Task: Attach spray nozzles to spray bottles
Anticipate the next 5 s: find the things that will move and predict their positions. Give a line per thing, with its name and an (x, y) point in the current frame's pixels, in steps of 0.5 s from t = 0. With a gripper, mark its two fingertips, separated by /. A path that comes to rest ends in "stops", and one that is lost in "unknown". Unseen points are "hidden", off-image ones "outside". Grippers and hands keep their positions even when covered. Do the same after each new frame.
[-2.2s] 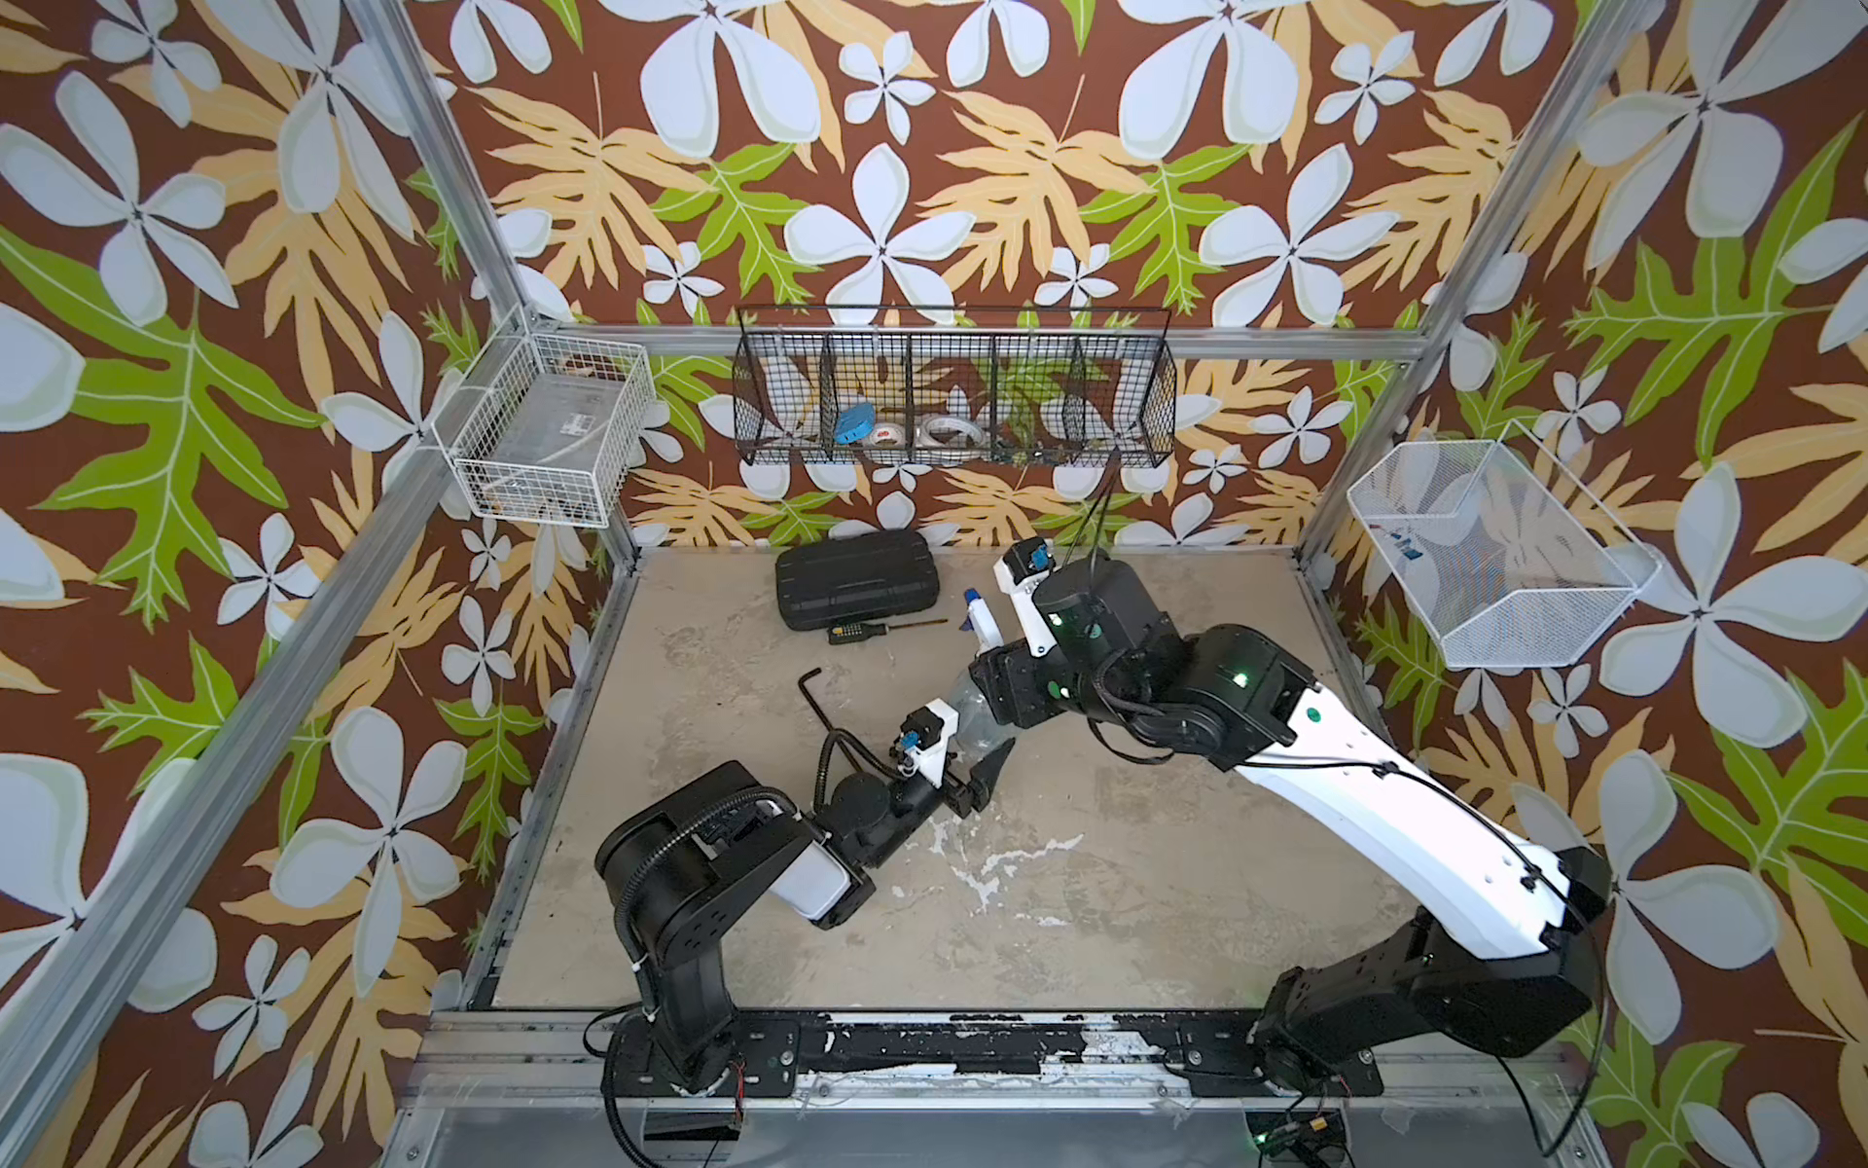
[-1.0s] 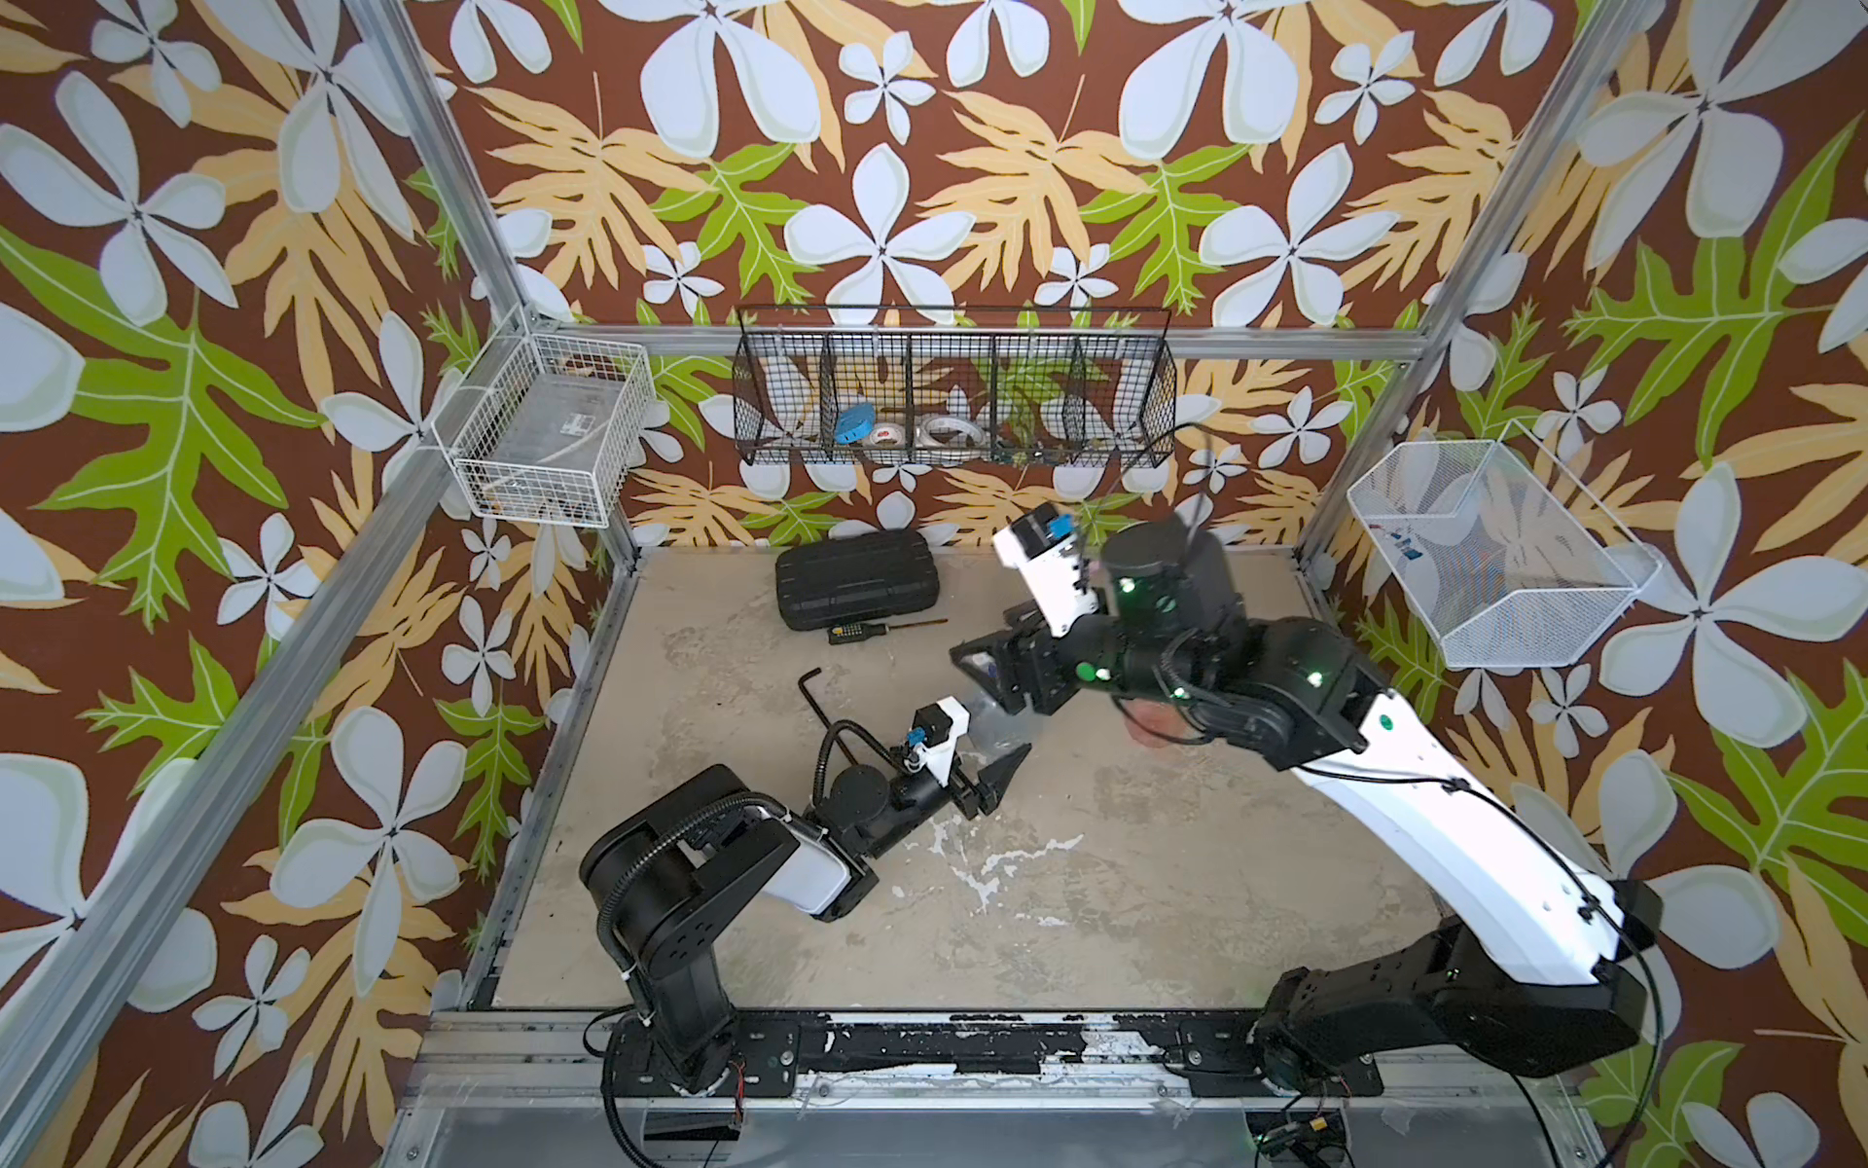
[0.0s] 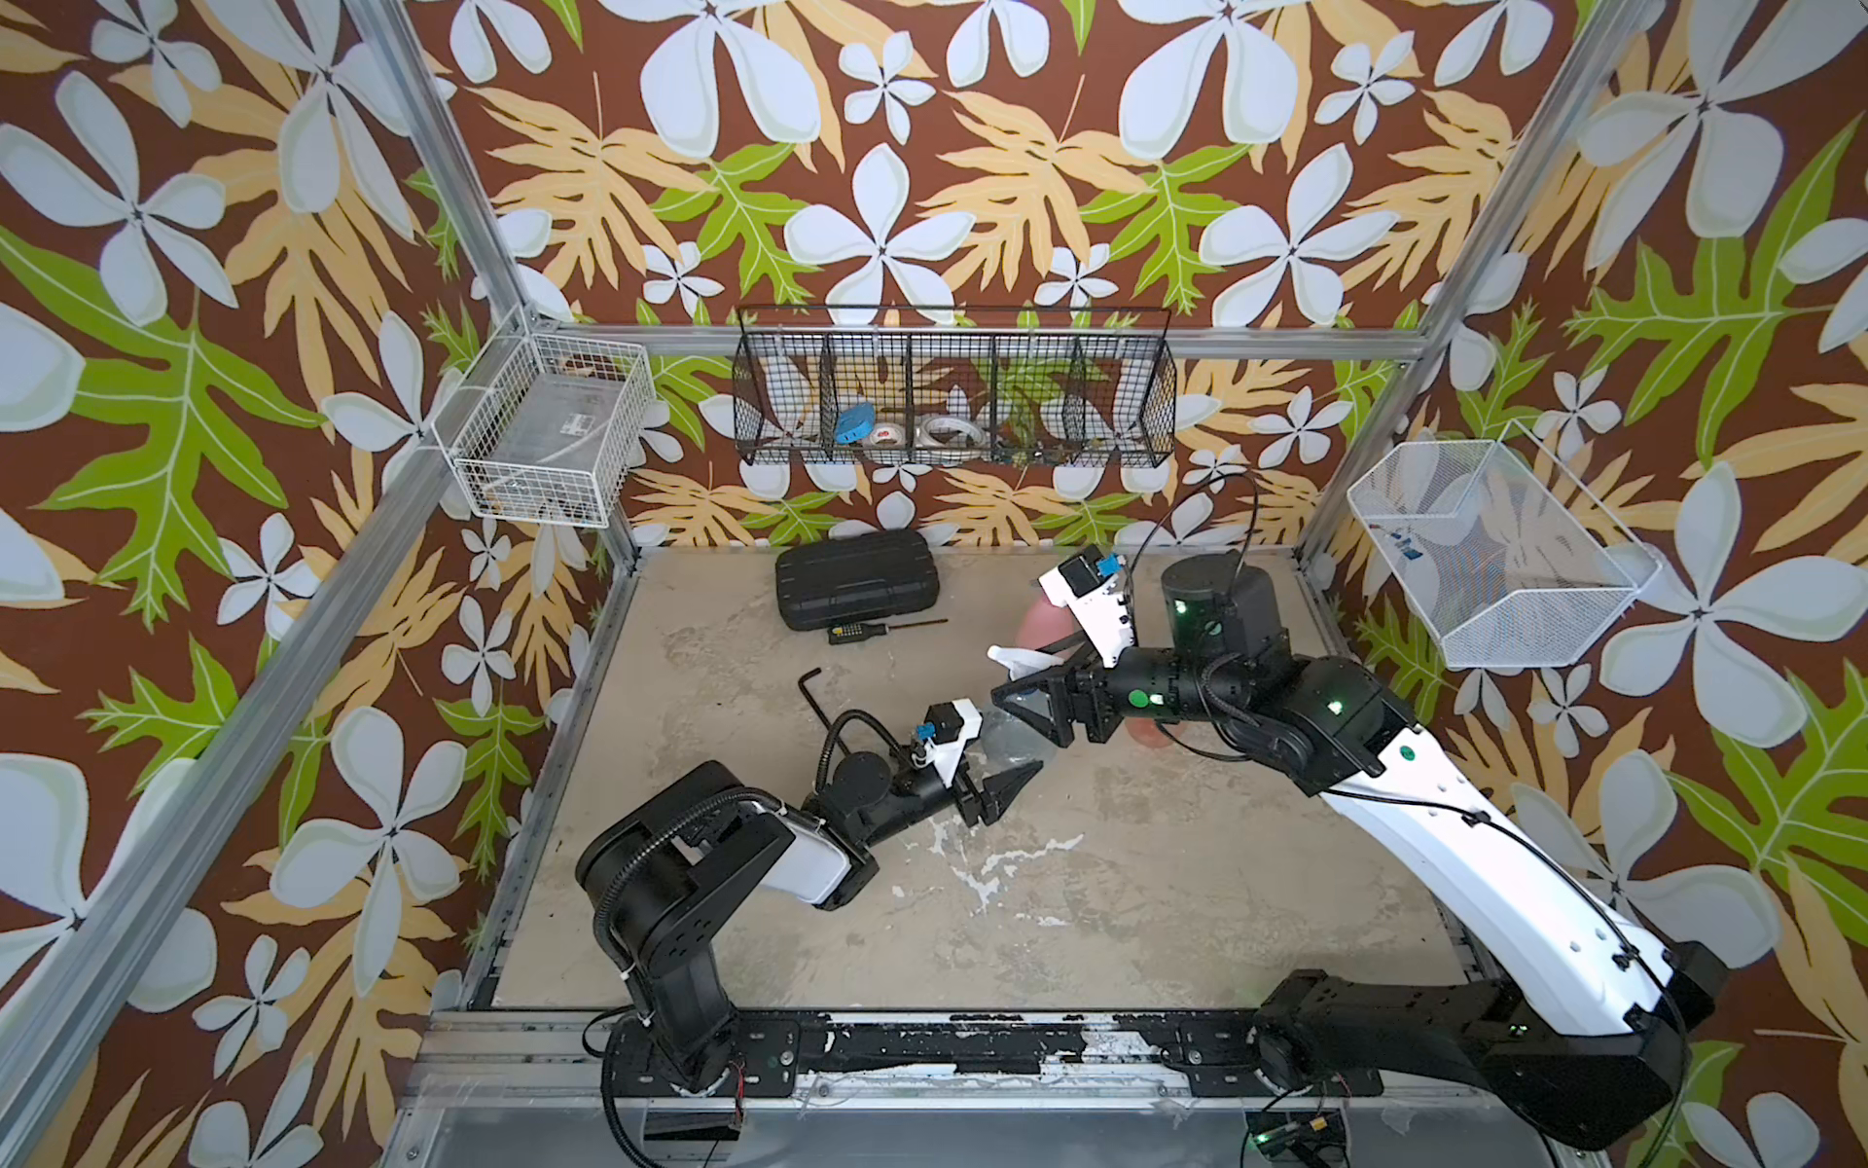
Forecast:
clear plastic spray bottle: (1016, 733) (1012, 736) (1022, 738) (1024, 748) (1021, 745) (1017, 733) (1006, 716) (993, 700) stops
white and blue spray nozzle: (1019, 666) (1009, 666) (1006, 682) (1001, 684) (1002, 670) (1006, 649) (1004, 625) (1009, 606) (1016, 604) hidden (1013, 608)
robot's left gripper: (1007, 716)/(1039, 762) (1006, 714)/(1040, 759) (1013, 727)/(1040, 776) (1018, 739)/(1036, 792) (1018, 739)/(1033, 795) (1012, 734)/(1028, 788) (994, 713)/(1020, 760) (970, 684)/(1013, 722) (957, 692)/(1003, 726) (970, 698)/(1014, 733) (985, 683)/(1028, 724)
robot's right gripper: (994, 696)/(1032, 661) (980, 709)/(1021, 672) (1001, 671)/(1047, 616) (985, 691)/(1001, 649) (997, 680)/(1003, 666) (1001, 664)/(1006, 652) (996, 639)/(1003, 630) (1002, 613)/(1013, 611) (1002, 625)/(1015, 626) (1010, 621)/(1023, 622) (984, 637)/(1027, 632)

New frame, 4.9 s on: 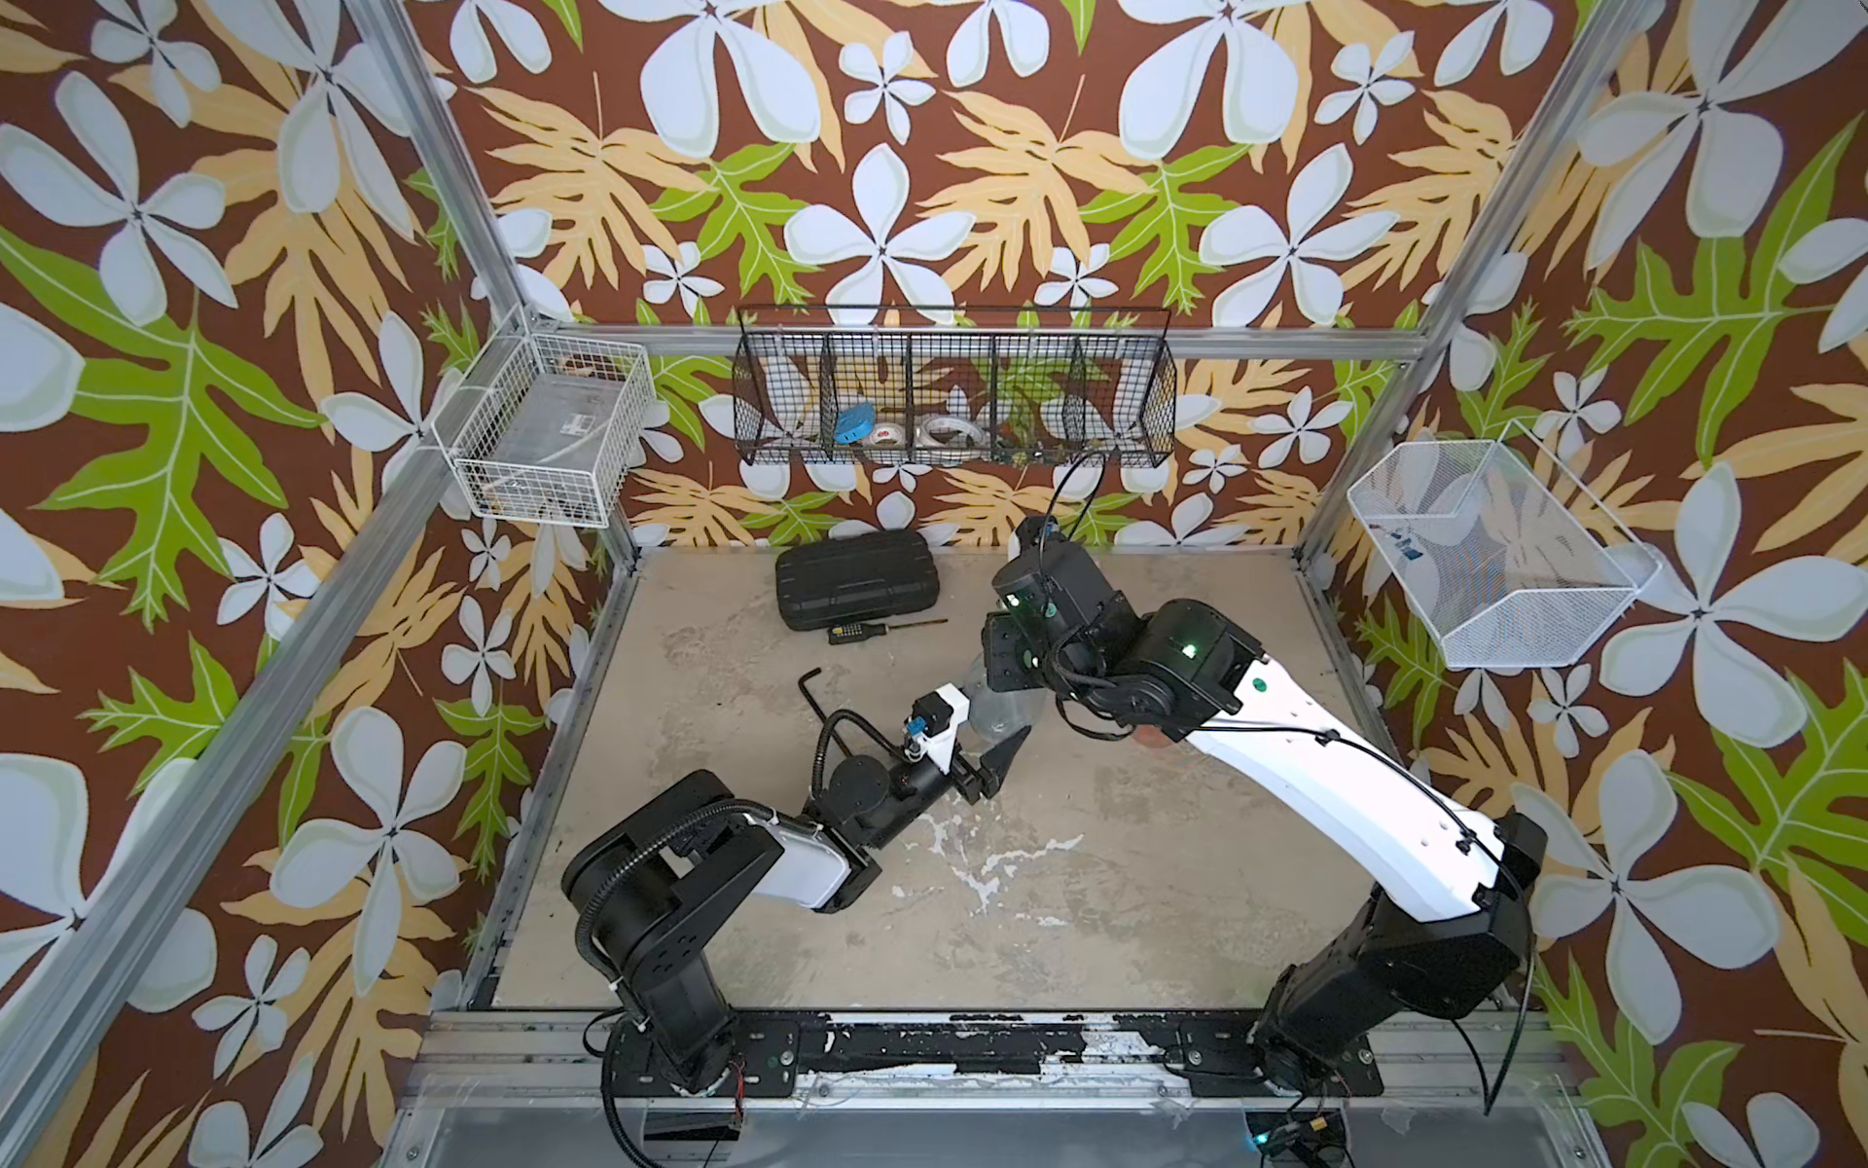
robot's left gripper: (984, 685)/(1026, 725) (994, 684)/(1033, 727) (1010, 699)/(1038, 748) (1019, 710)/(1041, 760) (1016, 705)/(1039, 756) (1016, 705)/(1039, 755) (1016, 703)/(1040, 754) (1014, 701)/(1038, 751) (1003, 691)/(1031, 736) (981, 675)/(1022, 710) (962, 674)/(1012, 704)
robot's right gripper: (986, 635)/(1023, 632) (989, 652)/(1057, 623) (1038, 671)/(1062, 645) (1014, 673)/(1036, 646) (1016, 666)/(1037, 641) (1004, 668)/(1026, 642) (1005, 663)/(1022, 642) (1006, 661)/(1022, 642) (1006, 651)/(1023, 634) (1007, 625)/(1029, 618) (1005, 624)/(1030, 627)

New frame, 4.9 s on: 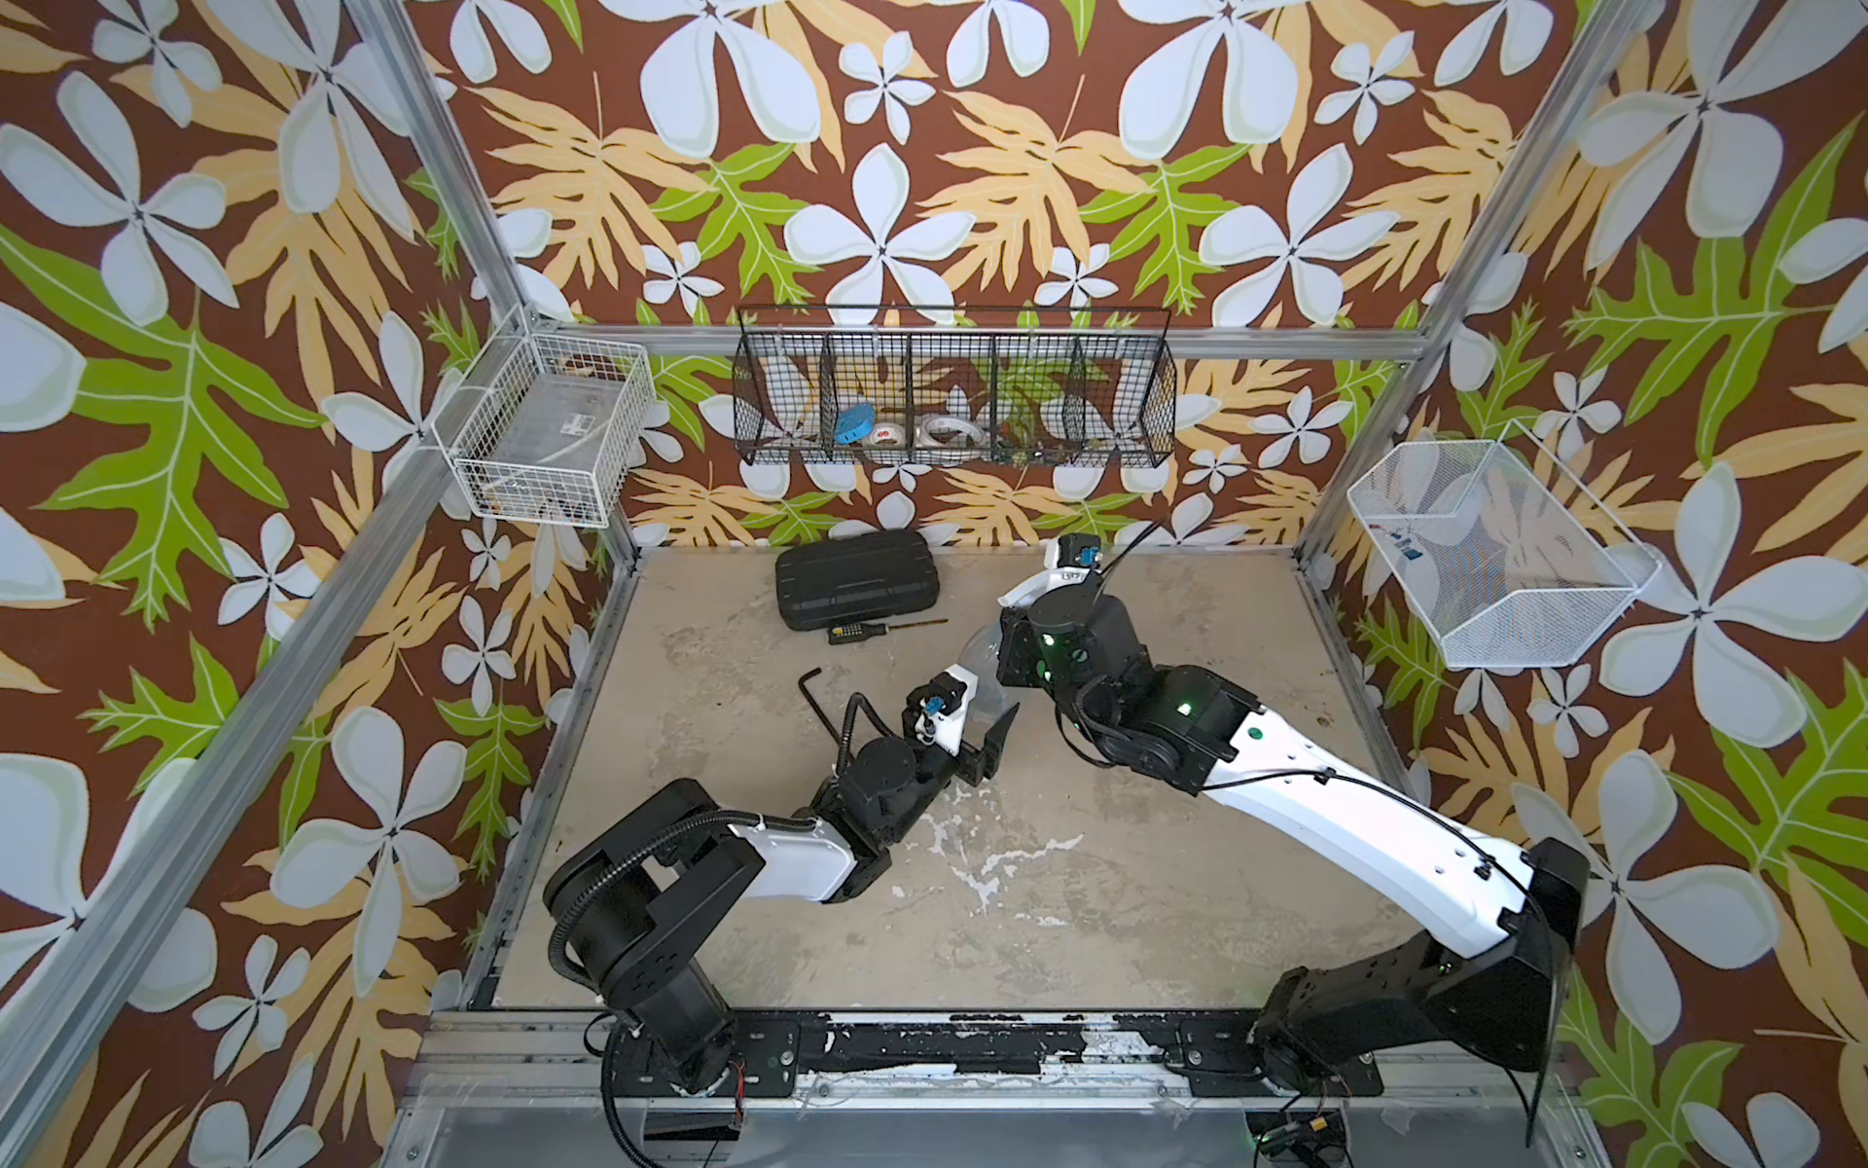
clear plastic spray bottle: (989, 683) (984, 680) (998, 680) (992, 677) (1005, 682) (1012, 688) (1008, 694) (1016, 692) (1033, 710) stops
white and blue spray nozzle: (1027, 596) (1019, 596) (1019, 599) (1010, 593) (1024, 598) (1039, 608) (1030, 622) (1030, 622) (1039, 634) stops
robot's left gripper: (966, 670)/(1015, 701) (962, 669)/(1012, 700) (984, 678)/(1026, 717) (980, 675)/(1022, 712) (984, 672)/(1022, 714) (1003, 686)/(1035, 732) (1001, 678)/(1035, 722) (1005, 685)/(1037, 731) (1027, 702)/(1046, 754) stops
robot's right gripper: (1003, 622)/(1027, 624) (987, 637)/(1031, 631) (1033, 656)/(1057, 635) (1018, 635)/(1038, 623) (1042, 613)/(1097, 578) (1024, 645)/(1058, 608) (985, 698)/(1011, 662) (1057, 649)/(1084, 624) (1051, 660)/(1066, 637) (1035, 658)/(1051, 630) (1031, 651)/(1039, 638)

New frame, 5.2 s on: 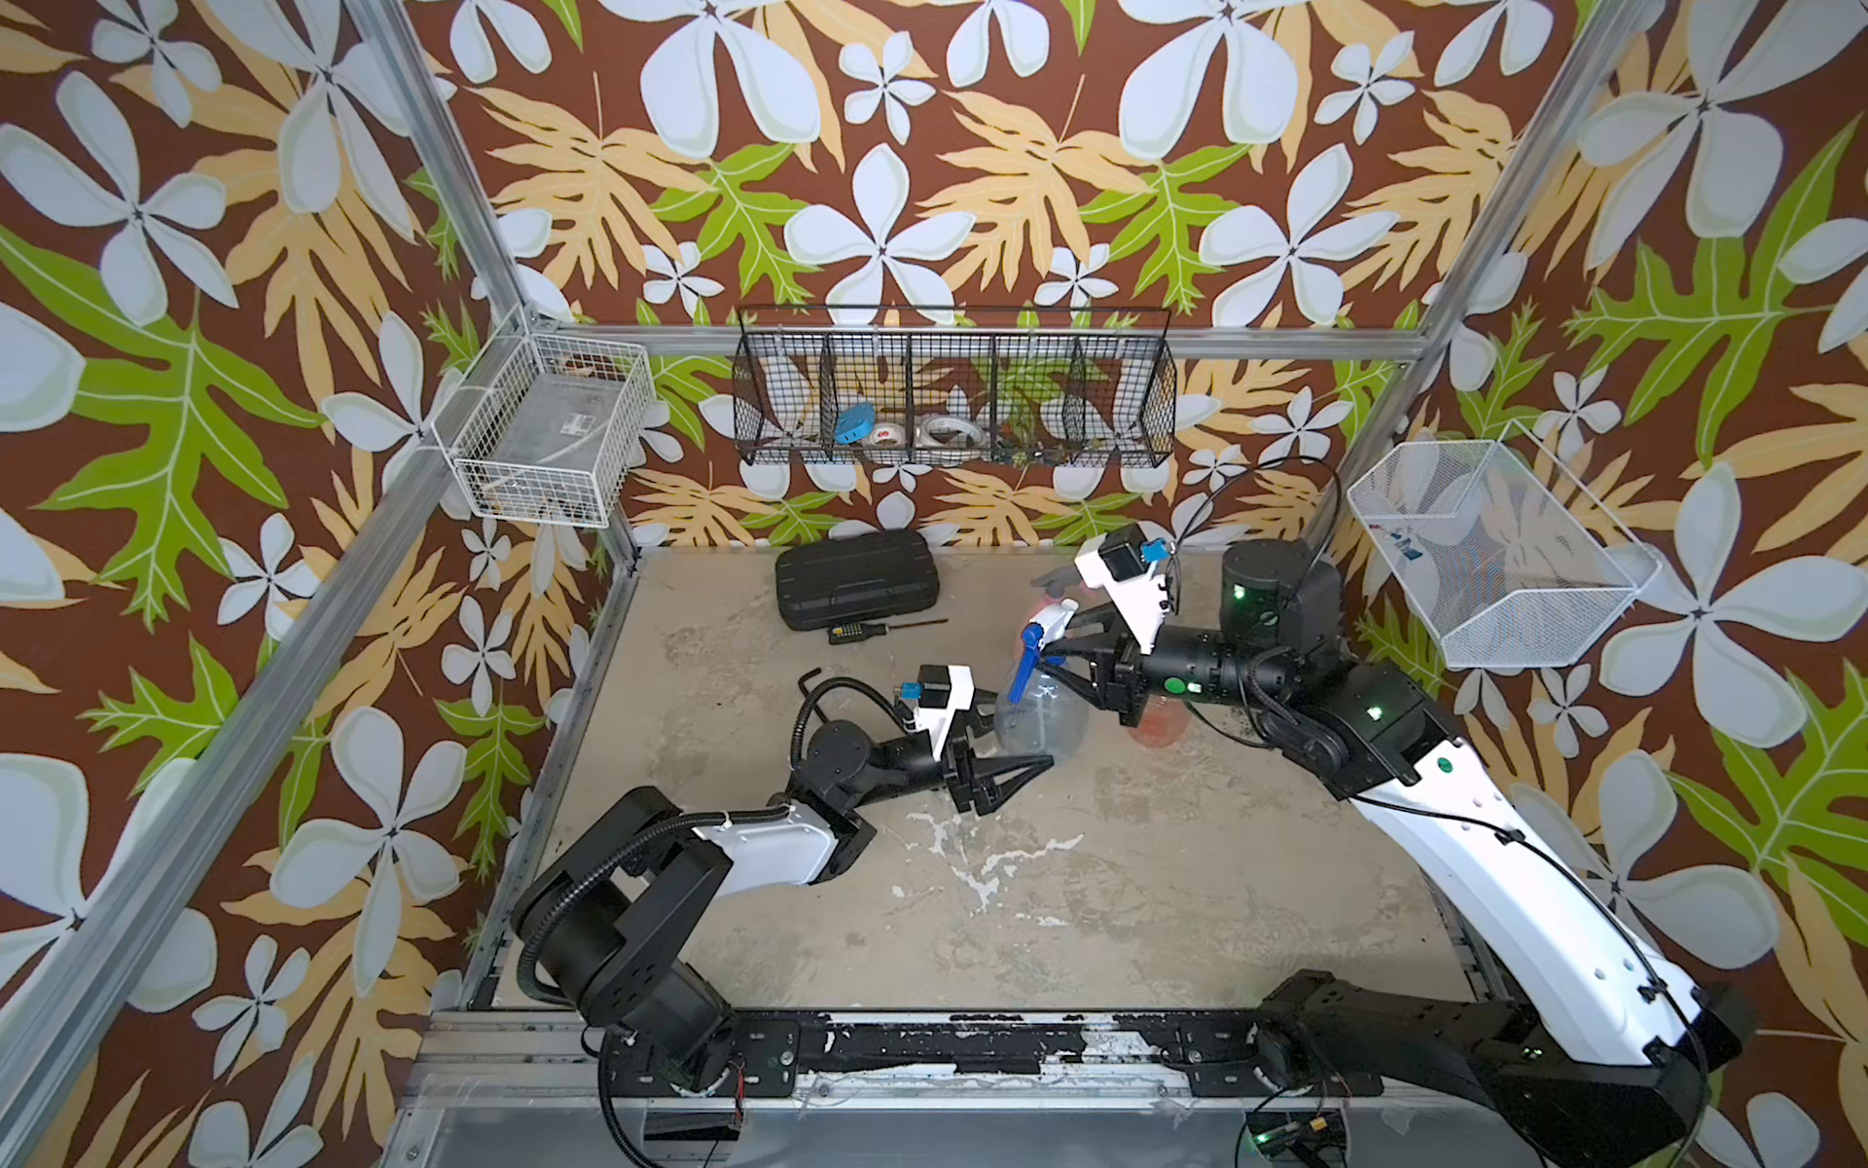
clear plastic spray bottle: (1039, 715) (1013, 683) (998, 681) (1002, 691) (1016, 713) (1027, 731) (1027, 733) (1010, 705) (986, 686) (977, 679) (976, 667)
white and blue spray nozzle: (1045, 634) (1039, 604) (1037, 592) (1036, 605) (1040, 621) (1037, 637) (1019, 639) (1010, 608) (1009, 585) (996, 585) (974, 586)
robot's left gripper: (1033, 703)/(1049, 756) (986, 674)/(1023, 717) (969, 675)/(1020, 710) (972, 687)/(1017, 728) (1012, 712)/(1035, 761) (1023, 727)/(1037, 776) (1027, 727)/(1037, 777) (996, 692)/(1022, 741) (958, 679)/(1004, 715) (937, 690)/(994, 733) (863, 741)/(931, 777)
robot's right gripper: (1026, 655)/(1037, 637) (1025, 621)/(1044, 612) (1024, 608)/(1047, 614) (1018, 621)/(1060, 612) (1008, 665)/(1036, 637) (1018, 676)/(1035, 650) (1010, 671)/(1019, 652) (1014, 638)/(1027, 622) (1002, 609)/(1025, 607) stops

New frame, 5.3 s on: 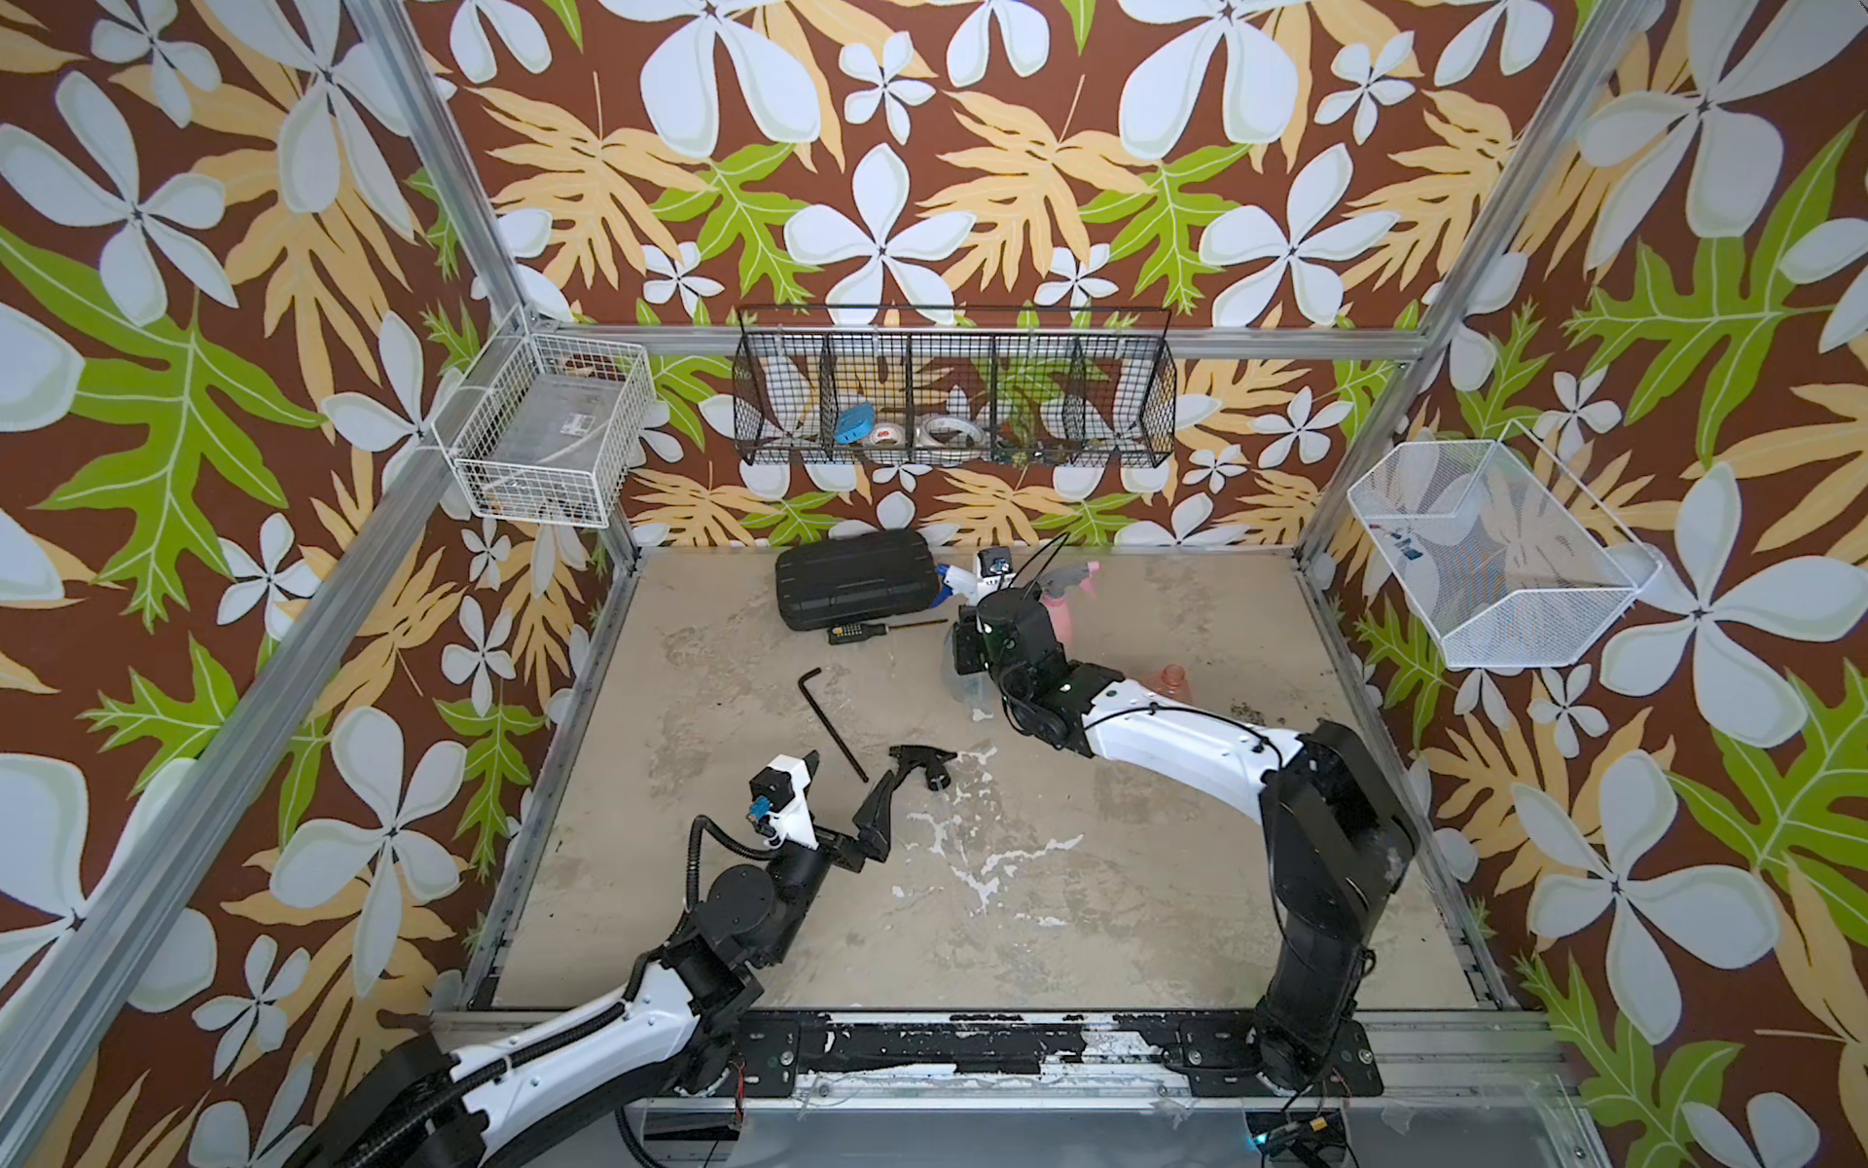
white and blue spray nozzle: (960, 587) (940, 599) (934, 619) stops
translucent salmon-pink bottle: (1159, 707) (1159, 707) (1159, 707) (1159, 707) (1159, 707) (1158, 707) (1157, 707) (1152, 708) (1144, 699) (1134, 683) (1088, 704)
robot's left gripper: (819, 755)/(889, 774) (783, 753)/(851, 761) (789, 756)/(857, 764) (786, 755)/(855, 763) (793, 757)/(862, 766) (794, 754)/(863, 765) (796, 754)/(865, 765) (796, 752)/(864, 764) (792, 758)/(860, 764) (859, 759)/(912, 778) (977, 717)/(1024, 782)
robot's right gripper: (963, 607)/(985, 604) (942, 617)/(962, 613) (922, 643)/(962, 633) (930, 674)/(986, 655) (1106, 668)/(1167, 674) (1168, 663)/(1223, 675) (1151, 648)/(1195, 657) (1158, 655)/(1184, 660) (1163, 655)/(1182, 659) (1145, 617)/(1166, 618) (1076, 652)/(1096, 645)

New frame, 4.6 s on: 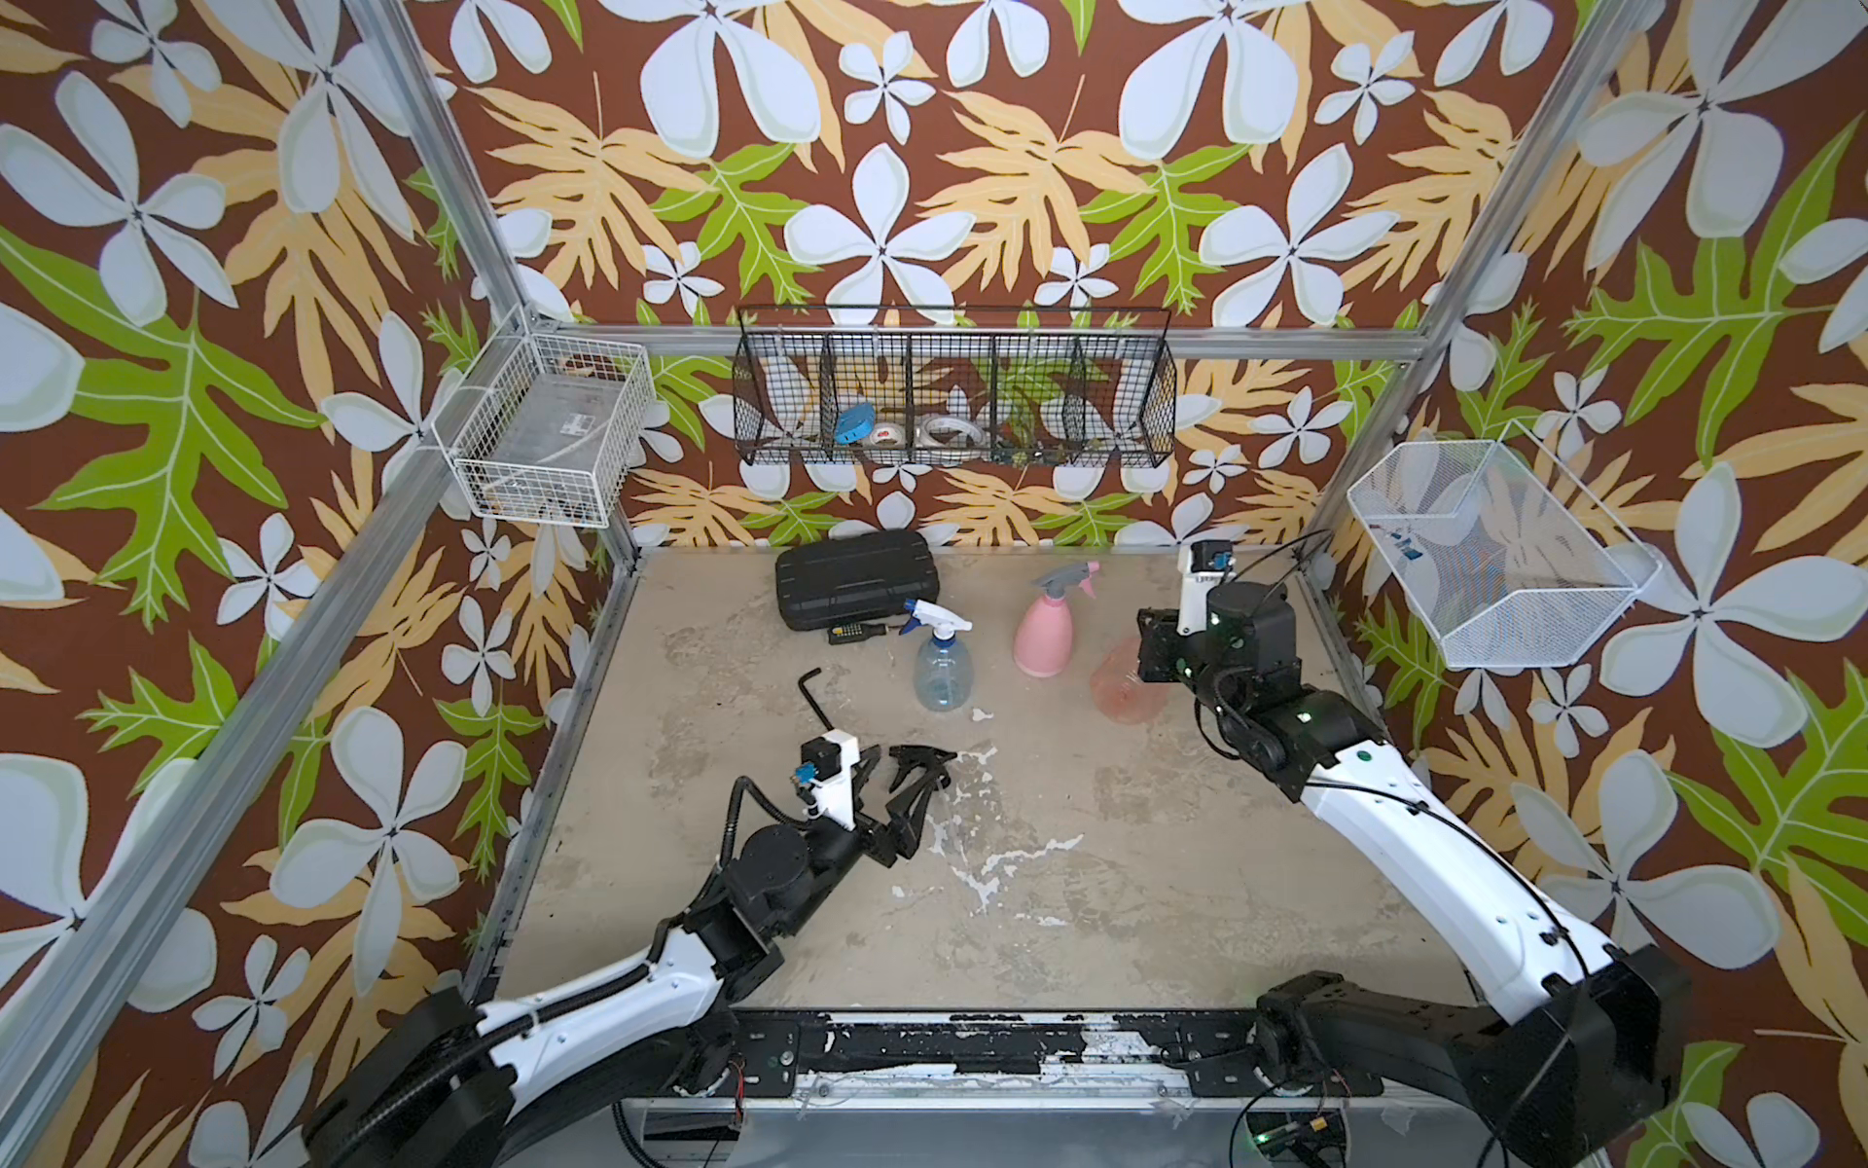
translucent salmon-pink bottle: (1132, 680) (1084, 707) (1049, 732) (1023, 746) (982, 753) (933, 761) (886, 766) (861, 756) (862, 757) (869, 759) (913, 762)
black spray nozzle: (922, 768) hidden hidden hidden hidden hidden (922, 768) (922, 768) (923, 766) (928, 749) (1032, 617)
robot's left gripper: (882, 750)/(934, 775) (985, 712)/(1033, 783) (1020, 712)/(1060, 785) (1023, 710)/(1061, 780) (1006, 712)/(1042, 777) (947, 759)/(987, 817) (879, 748)/(930, 795) (855, 748)/(911, 786) (855, 748)/(910, 786) (861, 751)/(915, 791) (906, 756)/(952, 805)
robot's right gripper: (1140, 614)/(1161, 614) (1069, 656)/(1089, 649) (1047, 670)/(1068, 662) (1024, 676)/(1045, 667) (995, 677)/(1016, 665) (987, 656)/(1037, 630) (967, 739)/(994, 728) (910, 781)/(941, 765) (909, 782)/(935, 768) (925, 760)/(943, 751) (1037, 630)/(1060, 626)

